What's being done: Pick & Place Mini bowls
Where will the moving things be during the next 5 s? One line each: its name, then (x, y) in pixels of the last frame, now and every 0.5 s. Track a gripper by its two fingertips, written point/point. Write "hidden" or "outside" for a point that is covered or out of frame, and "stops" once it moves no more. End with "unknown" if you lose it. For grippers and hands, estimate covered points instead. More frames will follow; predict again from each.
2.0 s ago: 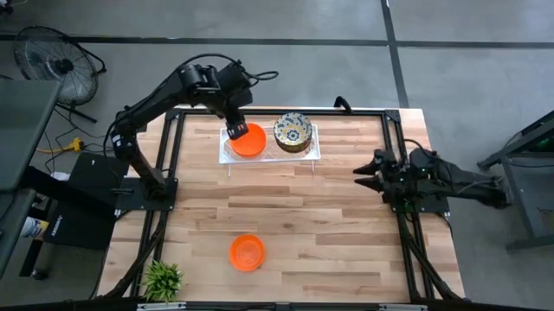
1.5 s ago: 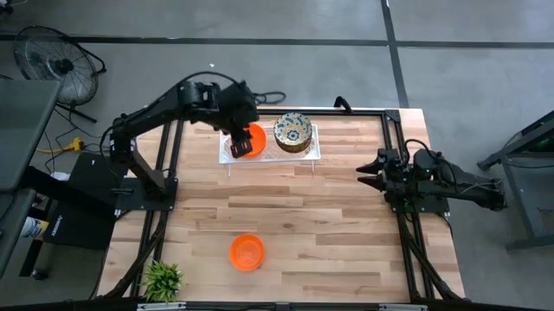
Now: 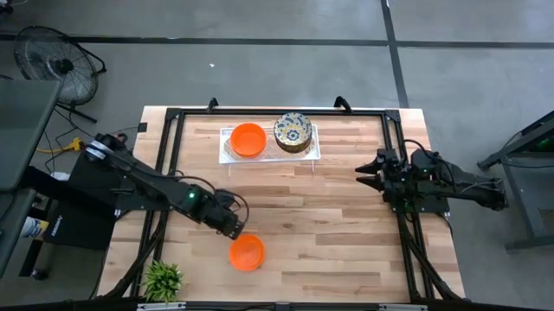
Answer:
orange mini bowl: (247, 252) (247, 252) (247, 252) (244, 240) (234, 208) (226, 169) (230, 144) (234, 131) (236, 128) (240, 131) (244, 134)
robot's left gripper: (225, 220)/(232, 225) (236, 234)/(243, 240) (237, 239)/(242, 244) (237, 240)/(237, 240) (224, 199)/(224, 199) (213, 155)/(213, 155) (219, 136)/(219, 137) (224, 120)/(224, 120) (231, 118)/(231, 118) (233, 121)/(233, 121) (234, 125)/(234, 125)

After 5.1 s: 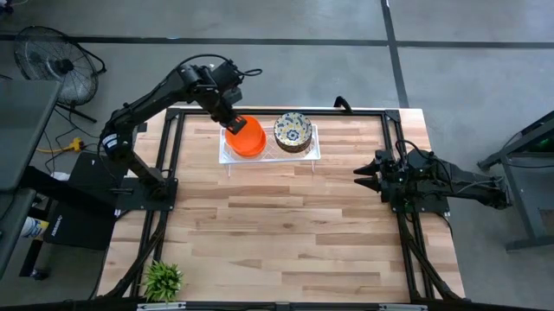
robot's left gripper: (234, 124)/(234, 124) (235, 125)/(235, 125) (235, 125)/(235, 125) (235, 124)/(237, 126) (236, 121)/(239, 125) (256, 116)/(258, 122) (276, 134)/(277, 141) (259, 150)/(260, 157) (233, 158)/(234, 164) (216, 158)/(217, 164) (206, 158)/(207, 164)
robot's right gripper: (354, 181)/(353, 173) (354, 181)/(353, 173) (354, 181)/(353, 173) (354, 181)/(353, 173) (354, 181)/(353, 173) (353, 180)/(353, 172) (353, 179)/(353, 172) (358, 173)/(358, 166) (358, 169)/(358, 163) (358, 156)/(358, 150) (351, 153)/(350, 148)

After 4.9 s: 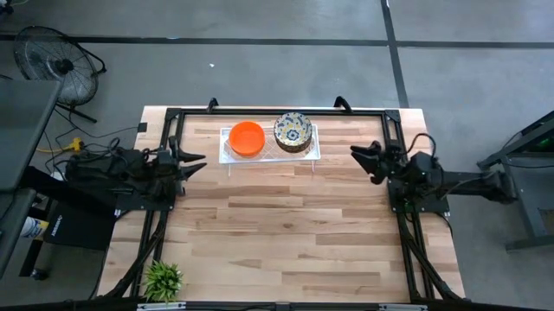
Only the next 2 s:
robot's left gripper: (206, 157)/(208, 163) (206, 162)/(207, 168) (207, 169)/(207, 175) (212, 169)/(213, 176) (219, 186)/(218, 192)
robot's right gripper: (349, 153)/(349, 148) (347, 159)/(347, 154) (346, 175)/(345, 169) stops

